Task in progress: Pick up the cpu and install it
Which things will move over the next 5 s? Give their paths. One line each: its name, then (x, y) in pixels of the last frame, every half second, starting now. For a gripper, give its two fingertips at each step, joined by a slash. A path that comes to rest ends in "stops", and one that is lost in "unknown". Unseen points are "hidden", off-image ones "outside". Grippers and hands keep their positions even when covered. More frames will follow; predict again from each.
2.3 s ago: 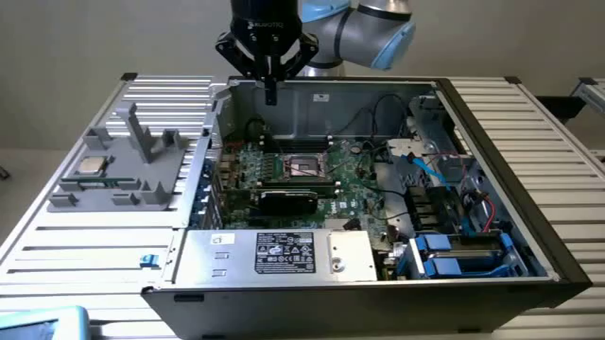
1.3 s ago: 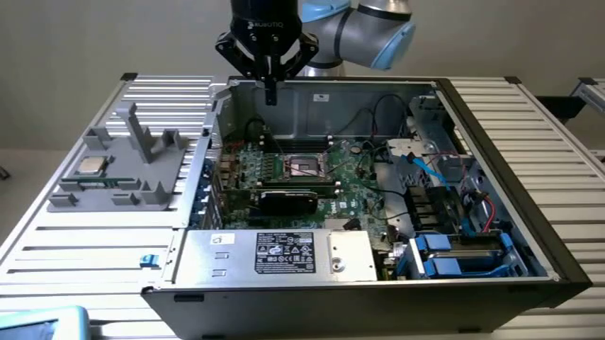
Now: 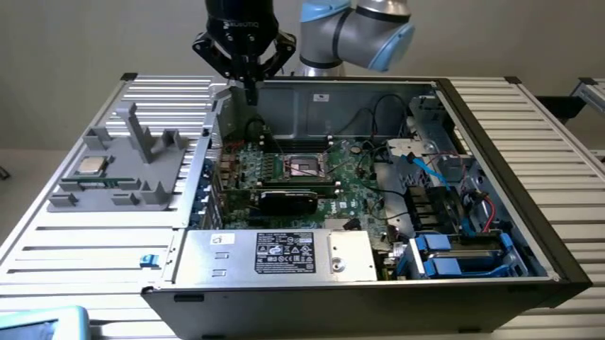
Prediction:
gripper: (254, 101)/(253, 101) (238, 101)/(237, 101) (223, 101)/(222, 101) (207, 100)/(206, 100) (192, 100)/(191, 100) (176, 100)/(175, 100) (161, 99)/(160, 99) (147, 100)/(146, 100) (134, 101)/(133, 101) (120, 102)/(120, 102) (108, 104)/(107, 104)

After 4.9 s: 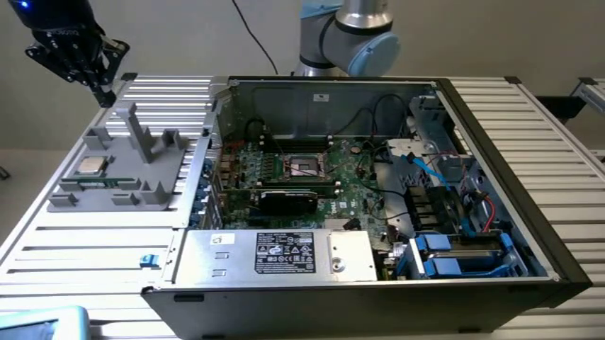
gripper: (110, 103)/(109, 103) (98, 104)/(97, 104) (89, 102)/(89, 102) (81, 99)/(80, 99) (70, 98)/(69, 98) (59, 97)/(58, 97) stops

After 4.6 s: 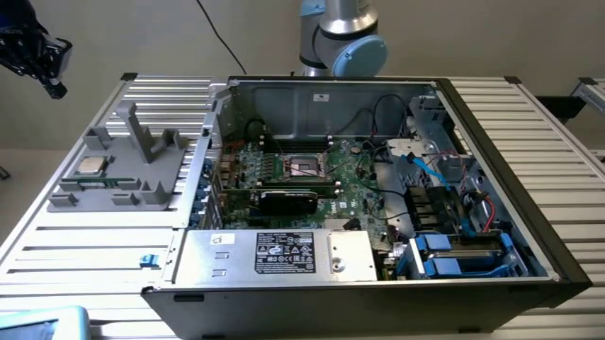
gripper: (60, 95)/(59, 95) (61, 95)/(59, 95) (68, 95)/(52, 94) (69, 95)/(50, 95) (69, 97)/(48, 97) (74, 100)/(42, 99) (77, 102)/(38, 101) (79, 107)/(41, 105) (80, 112)/(42, 111) (80, 118)/(42, 117) (80, 121)/(42, 120)

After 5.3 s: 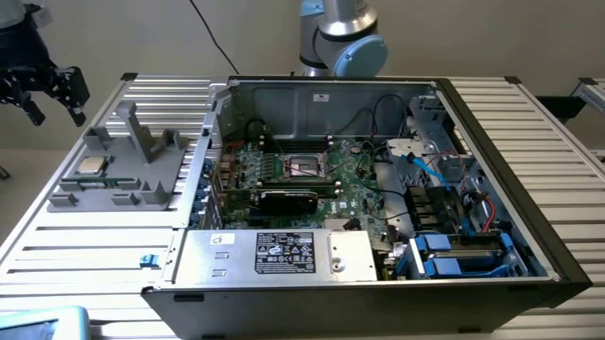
gripper: (80, 123)/(42, 122) (81, 126)/(44, 125) (83, 129)/(46, 128) (84, 133)/(48, 133) (86, 137)/(50, 137) (88, 141)/(53, 140) (92, 144)/(57, 144) (94, 148)/(60, 147) (97, 151)/(62, 151) (101, 154)/(63, 153) (103, 157)/(65, 157)

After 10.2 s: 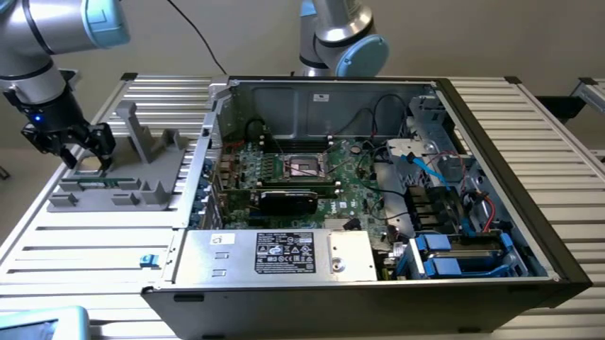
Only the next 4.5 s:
square silver CPU: (91, 165) (91, 165) (90, 163) (88, 161) (83, 153) (76, 146) (70, 137) (64, 128) (60, 118) (56, 108)
gripper: (106, 165)/(74, 165) (104, 166)/(77, 166) (103, 166)/(79, 166) (100, 163)/(76, 162) (96, 155)/(71, 155) (91, 147)/(65, 147) (85, 138)/(59, 138) (79, 129)/(52, 128) (74, 119)/(47, 118) (72, 108)/(43, 108)

